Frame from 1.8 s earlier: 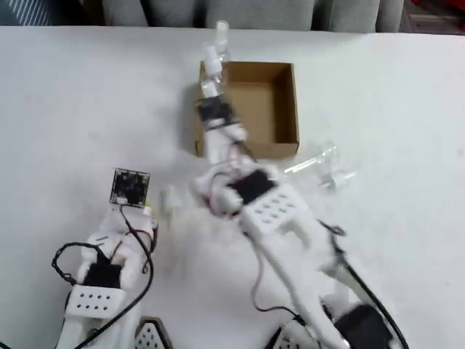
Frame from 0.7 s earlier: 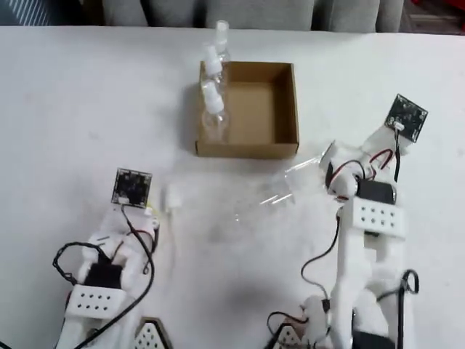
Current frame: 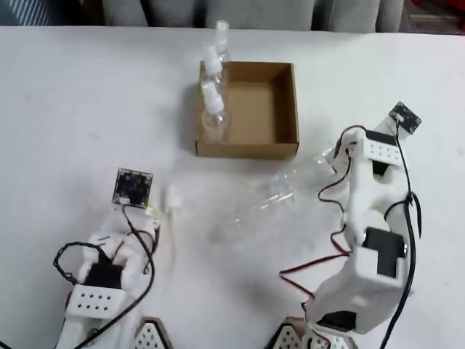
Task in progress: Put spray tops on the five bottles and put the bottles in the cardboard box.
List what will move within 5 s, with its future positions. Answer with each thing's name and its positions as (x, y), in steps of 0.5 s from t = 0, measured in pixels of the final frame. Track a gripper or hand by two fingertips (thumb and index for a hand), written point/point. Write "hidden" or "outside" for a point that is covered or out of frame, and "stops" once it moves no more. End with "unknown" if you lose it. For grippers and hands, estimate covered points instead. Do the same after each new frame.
clear plastic bottle: (264, 207) (262, 207) (260, 208) (261, 213) (267, 225) (267, 228) (267, 228) (267, 228) hidden hidden hidden
left gripper: (133, 227)/(143, 228) (129, 227)/(139, 228) (125, 226)/(136, 227) stops
right gripper: (333, 170)/(342, 183) (304, 157)/(314, 164) (275, 143)/(287, 145) (236, 140)/(249, 136) (199, 174)/(211, 168) (194, 181)/(211, 172) (225, 191)/(238, 174) (275, 214)/(278, 188) (265, 240)/(258, 213) (266, 243)/(256, 217) (266, 241)/(255, 216)

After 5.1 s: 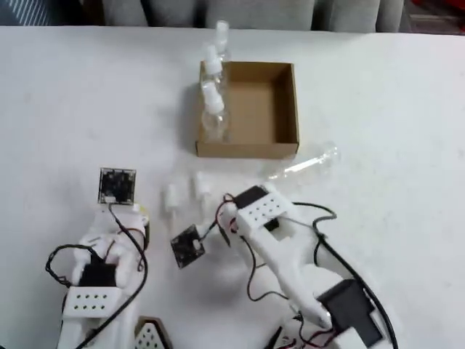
white spray top: (204, 198) (204, 198) (204, 198) (204, 198) (204, 198) (204, 198) (203, 198) (199, 199) (195, 199) (176, 178) (158, 158)
clear plastic bottle: hidden hidden (304, 218) (330, 230) (330, 230) (330, 230) (330, 230) (331, 230) (333, 230) (299, 188) (265, 145)
left gripper: (124, 226)/(135, 226) (124, 226)/(135, 226) (127, 223)/(138, 223) (145, 206)/(157, 207) (177, 181)/(190, 182) (189, 181)/(202, 183) (190, 183)/(210, 184) (191, 184)/(209, 185) (191, 183)/(205, 185) (171, 168)/(188, 167) (152, 153)/(171, 149)
right gripper: (267, 241)/(255, 216) (258, 225)/(251, 200) (288, 206)/(312, 197) (316, 218)/(341, 214) (316, 218)/(341, 214) (316, 218)/(341, 214) (316, 218)/(341, 214) (317, 217)/(342, 212) (318, 214)/(344, 210) (281, 176)/(312, 172) (244, 138)/(281, 134)

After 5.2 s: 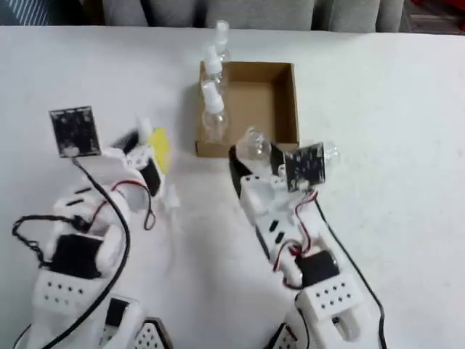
white spray top: (147, 135) (182, 76) (220, 45) (221, 73) (220, 88) (220, 90) (224, 98) (232, 126) (236, 145) (235, 151) (234, 157)
clear plastic bottle: (254, 152) (243, 167) (235, 182) stops
left gripper: (138, 129)/(161, 128) (167, 62)/(200, 62) (206, 21)/(241, 27) (207, 51)/(240, 58) (207, 66)/(242, 74) (207, 71)/(241, 78) (212, 81)/(243, 88) (223, 114)/(250, 121) (228, 134)/(254, 143) (227, 140)/(256, 153) (213, 152)/(249, 173)
right gripper: (232, 146)/(270, 142) (221, 163)/(256, 154) (211, 177)/(244, 164) stops

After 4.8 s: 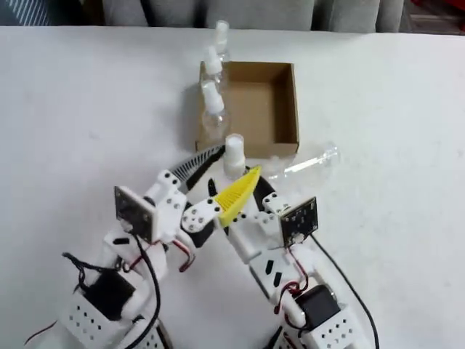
white spray top: (235, 158) (232, 156) (239, 152) (245, 148) (239, 135) (225, 118) (228, 128) (242, 158) (270, 153) (293, 124) (294, 92)
clear plastic bottle: (235, 182) (235, 182) (238, 178) (241, 174) (236, 165) (226, 152) (223, 156) (225, 172) (248, 160) (274, 130) (283, 102)
left gripper: (225, 145)/(260, 167) (195, 162)/(232, 182) (201, 173)/(224, 185) (206, 183)/(215, 188) (212, 192)/(216, 195) (218, 199)/(224, 205) (220, 202)/(226, 209) (219, 202)/(226, 209) (217, 195)/(222, 200) (212, 188)/(215, 191) (206, 186)/(209, 188)
right gripper: (211, 179)/(244, 166) (211, 179)/(244, 166) (214, 172)/(250, 160) (217, 165)/(257, 155) (212, 154)/(252, 145) (202, 141)/(239, 131) (201, 146)/(235, 134) (206, 162)/(236, 148) (234, 147)/(269, 141) (261, 115)/(303, 118) (265, 90)/(304, 94)

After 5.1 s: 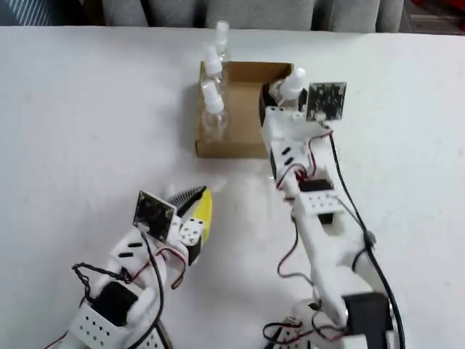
white spray top: (292, 84) (292, 66) (292, 52) (290, 50) (284, 50) (281, 48) (279, 46) (279, 45) (278, 43) (278, 38) (275, 36)
clear plastic bottle: (280, 96) (280, 81) (281, 70) (280, 68) (277, 70) (275, 69) (274, 68) (273, 68) (273, 68) (273, 66) (270, 64)
right gripper: (264, 84)/(303, 87) (265, 68)/(301, 71) (267, 57)/(301, 60) (267, 57)/(299, 58) (264, 59)/(294, 59) (262, 59)/(292, 58) (262, 59)/(291, 57) (262, 60)/(291, 57) (262, 60)/(291, 57) (261, 55)/(291, 53) (258, 54)/(288, 51)
human hand: outside outside (315, 322)/(301, 347) (315, 305)/(287, 338) (311, 299)/(284, 327) (307, 304)/(285, 330) (301, 309)/(284, 333) (293, 314)/(281, 338) (283, 314)/(274, 340) (288, 294)/(270, 329) (285, 291)/(266, 319)

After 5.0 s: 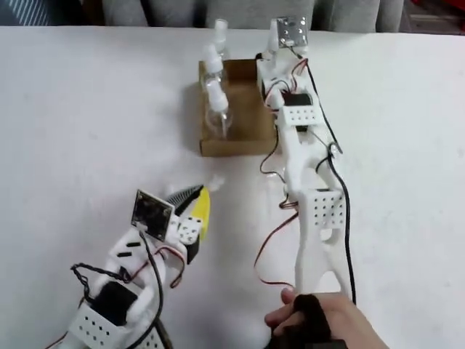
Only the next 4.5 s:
white spray top: (275, 36) (275, 33) (275, 31) (275, 32) (275, 33) (275, 34) (276, 36) (278, 40) (280, 44) (280, 45)
right gripper: (258, 54)/(288, 51) (258, 52)/(288, 50) (258, 52)/(288, 49) (258, 52)/(288, 49) (258, 54)/(289, 51) (259, 56)/(289, 53) (259, 57)/(289, 54) (260, 60)/(290, 57) (261, 63)/(291, 60) (262, 64)/(291, 61)
human hand: (285, 291)/(266, 319) (277, 297)/(265, 322) (277, 300)/(268, 323) (285, 303)/(273, 326) (286, 307)/(274, 332) (290, 302)/(276, 334) (296, 293)/(278, 334) (299, 296)/(282, 330) stops

